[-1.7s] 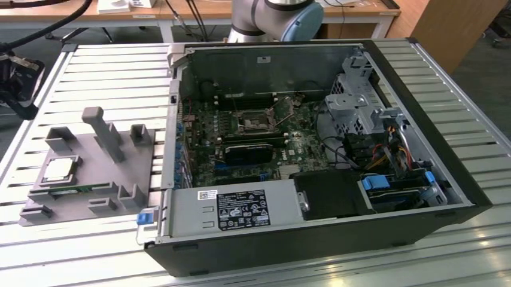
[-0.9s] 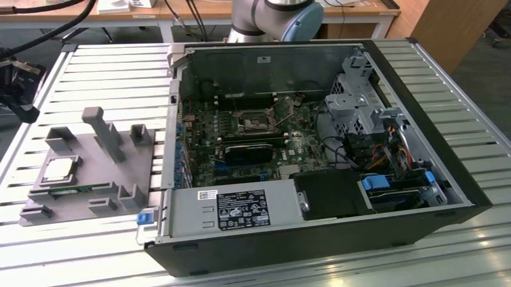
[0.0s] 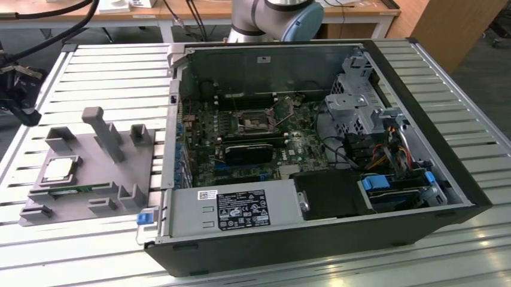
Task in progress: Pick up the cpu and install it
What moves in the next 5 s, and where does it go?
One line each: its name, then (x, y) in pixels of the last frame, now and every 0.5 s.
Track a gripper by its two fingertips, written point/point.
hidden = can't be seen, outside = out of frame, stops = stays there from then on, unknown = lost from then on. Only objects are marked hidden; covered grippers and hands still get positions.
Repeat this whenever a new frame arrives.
gripper: (47, 137)/(46, 137) (48, 139)/(47, 139) (52, 141)/(45, 141) (59, 142)/(40, 143) (65, 144)/(34, 145) (67, 144)/(33, 146) (69, 147)/(35, 148) stops

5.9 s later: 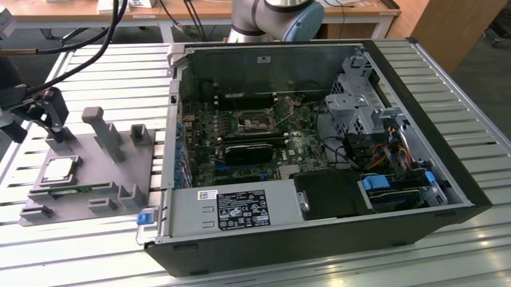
gripper: (71, 152)/(37, 153) (71, 153)/(37, 154) (71, 155)/(37, 156) (71, 157)/(37, 157) (71, 158)/(37, 158) (71, 159)/(37, 159) (71, 160)/(37, 160) (71, 161)/(37, 161) (72, 163)/(38, 162) stops

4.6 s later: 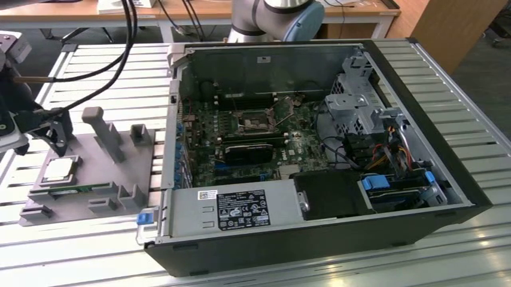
gripper: (73, 164)/(39, 164) (74, 166)/(40, 166) (75, 168)/(42, 168) (74, 169)/(42, 169) (75, 170)/(42, 170) (75, 170)/(43, 170) (76, 171)/(44, 171) (78, 172)/(42, 172) stops

